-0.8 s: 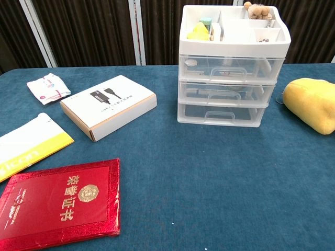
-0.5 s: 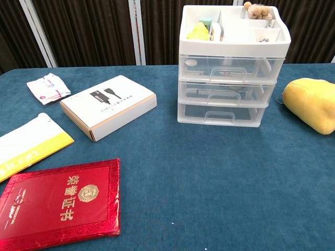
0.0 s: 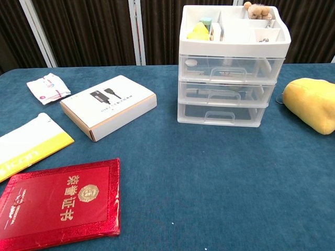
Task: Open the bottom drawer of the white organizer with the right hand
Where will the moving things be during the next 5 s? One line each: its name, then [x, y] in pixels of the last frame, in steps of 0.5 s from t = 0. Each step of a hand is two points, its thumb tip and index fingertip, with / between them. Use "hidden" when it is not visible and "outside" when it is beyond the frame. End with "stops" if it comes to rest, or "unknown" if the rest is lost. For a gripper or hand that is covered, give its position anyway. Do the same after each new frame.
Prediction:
white plastic organizer: [230, 65] [230, 65] [230, 65] [230, 65] [230, 65] [230, 65] [230, 65] [228, 65] [223, 67] [220, 68] [220, 68]
clear plastic drawer: [220, 109] [220, 109] [220, 109] [220, 109] [220, 109] [220, 109] [220, 109] [218, 109] [213, 113] [211, 118] [211, 120]
black five-fingered robot hand: outside [308, 100]/[334, 128] [231, 129]/[247, 149] [215, 126]/[220, 137] [209, 122]/[207, 125] [214, 118]/[210, 117] [216, 116]/[210, 116] [212, 117]/[204, 119] [207, 122]/[197, 125] [206, 134]/[198, 136] [205, 128]/[206, 136]

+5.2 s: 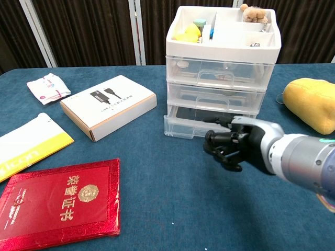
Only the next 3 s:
clear plastic drawer: [211, 120] [211, 121] [210, 127] [208, 140] stops
white marker with blue cap: hidden hidden hidden [215, 131] [211, 150] [211, 154] [211, 154]
black five-fingered robot hand: [204, 120]/[210, 132] [216, 122]/[226, 132] [216, 132]/[231, 135] [215, 143]/[228, 150] [240, 118]/[240, 152] [266, 90]/[272, 134] outside

